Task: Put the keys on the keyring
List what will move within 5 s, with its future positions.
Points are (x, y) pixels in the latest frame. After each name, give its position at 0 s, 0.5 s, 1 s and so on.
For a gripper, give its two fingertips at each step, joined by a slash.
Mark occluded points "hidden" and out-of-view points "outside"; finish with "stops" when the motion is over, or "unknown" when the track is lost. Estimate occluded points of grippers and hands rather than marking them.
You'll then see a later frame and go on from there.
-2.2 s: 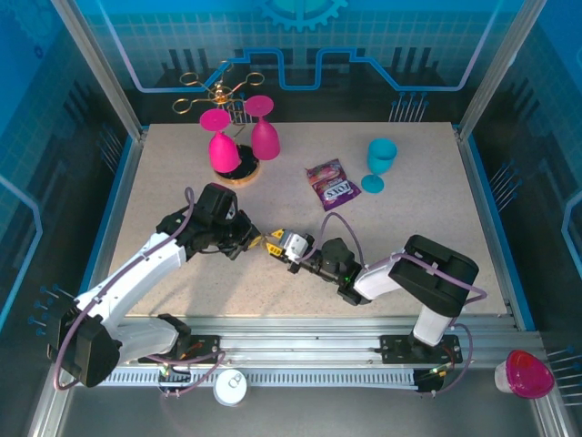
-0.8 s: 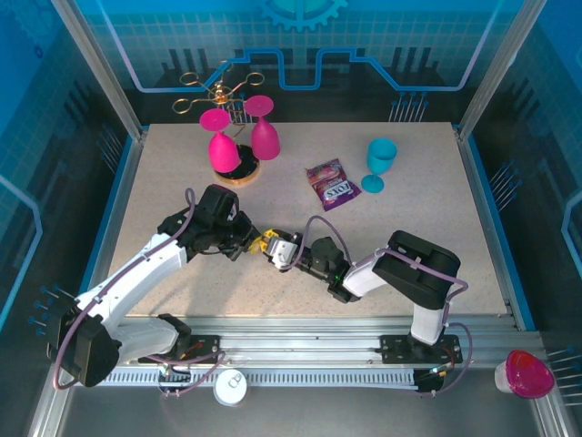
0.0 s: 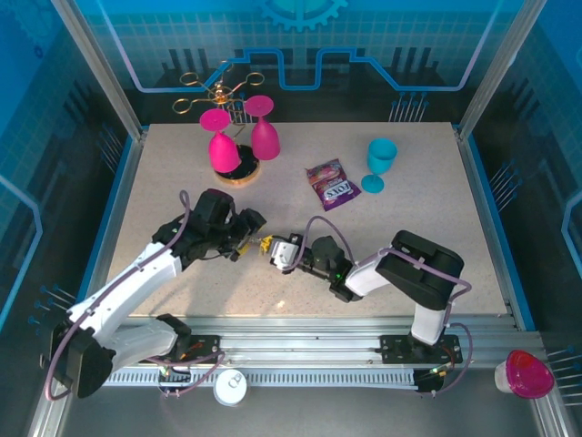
metal keyring holder with tagged keys: (243, 246) (262, 251) (278, 255) (279, 256) (280, 256) (282, 254) (284, 248) (287, 244) (291, 249) (293, 253) (292, 257)
key with red tag: (260, 241) (273, 245) (283, 248) (281, 248) (280, 249) (279, 249) hidden hidden hidden hidden hidden
robot's left gripper: (248, 244)/(263, 225) (256, 200)/(273, 213) (285, 233)/(284, 246) (283, 240)/(282, 249) (283, 243)/(282, 252) (281, 250)/(281, 250) (279, 245)/(279, 246) (283, 239)/(283, 239) stops
robot's right gripper: (265, 241)/(265, 240) (283, 241)/(284, 240) (285, 250)/(285, 250) (285, 250)/(285, 249) (285, 250)/(285, 250) (286, 251)/(286, 250) (291, 245)/(294, 231) (293, 253)/(298, 241) (291, 245)/(293, 241) (297, 242)/(297, 242) (297, 252)/(301, 242)

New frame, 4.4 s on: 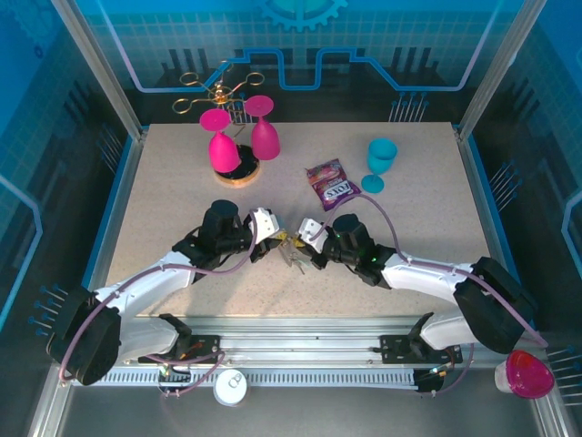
metal keyring holder with tagged keys: (294, 252) (292, 256) (290, 260) (289, 260) (288, 259) (286, 259) stops
robot's left gripper: (285, 234)/(285, 234) (285, 238)/(286, 238) (289, 247)/(289, 247) (289, 253)/(289, 254) (288, 255)/(288, 255) (288, 256)/(288, 256) (288, 256)/(288, 256) (283, 249)/(284, 255) (284, 252)/(284, 252) (286, 250)/(286, 250) (284, 245)/(285, 250)
robot's right gripper: (297, 241)/(297, 241) (293, 252)/(295, 246) (305, 239)/(307, 232) (293, 251)/(294, 242) (295, 257)/(295, 249) (294, 260)/(294, 254) (290, 257)/(290, 256) (287, 254)/(287, 253) (289, 256)/(290, 249) (289, 253)/(290, 246) (288, 250)/(288, 250)

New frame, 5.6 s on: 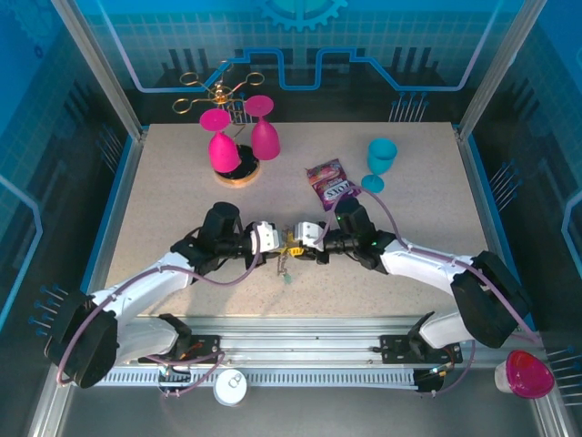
metal keyring holder with tagged keys: (285, 254) (287, 256) (287, 256) (291, 255) (290, 255) (289, 255) (288, 253) (289, 250) (289, 247) (297, 253) (297, 251)
robot's right gripper: (290, 250)/(290, 242) (293, 247)/(293, 242) (291, 249)/(291, 243) (294, 245)/(294, 238) (294, 246)/(295, 239) (293, 244)/(293, 243) (291, 248)/(291, 247) (293, 249)/(293, 241) (293, 249)/(293, 243) (299, 243)/(300, 238) (298, 246)/(299, 238)

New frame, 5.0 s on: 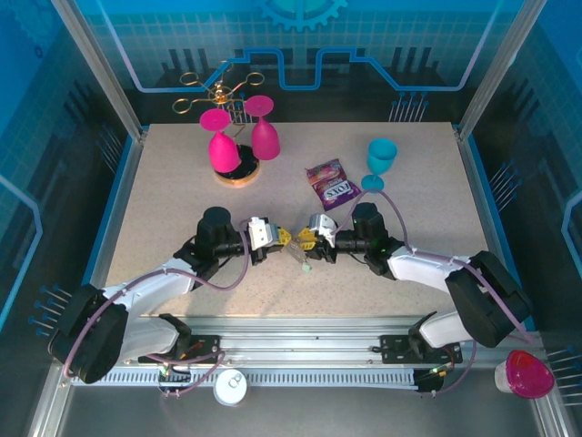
metal keyring holder with tagged keys: (297, 251) (289, 251) (303, 244) (298, 248) (290, 248) (268, 232) (259, 248) (280, 259) (293, 258) stops
key with red tag: (285, 246) (284, 244) (276, 247) (279, 248) (286, 243) (274, 231) (262, 231) (285, 230) (306, 230) stops
robot's left gripper: (290, 237)/(291, 238) (291, 234)/(291, 234) (290, 231)/(290, 231) (287, 236)/(287, 236) (284, 235)/(286, 245) (227, 194)/(254, 208) (161, 197)/(193, 189) (175, 204)/(205, 197) (172, 205)/(207, 199) (179, 213)/(211, 209) (189, 208)/(220, 208)
robot's right gripper: (298, 246)/(299, 238) (293, 243)/(293, 242) (290, 240)/(290, 239) (299, 234)/(299, 233) (300, 230)/(300, 230) (277, 214)/(277, 213) (258, 234)/(258, 233) (312, 256)/(312, 255) (345, 253)/(349, 233) (372, 219)/(393, 212) (376, 204)/(401, 199)

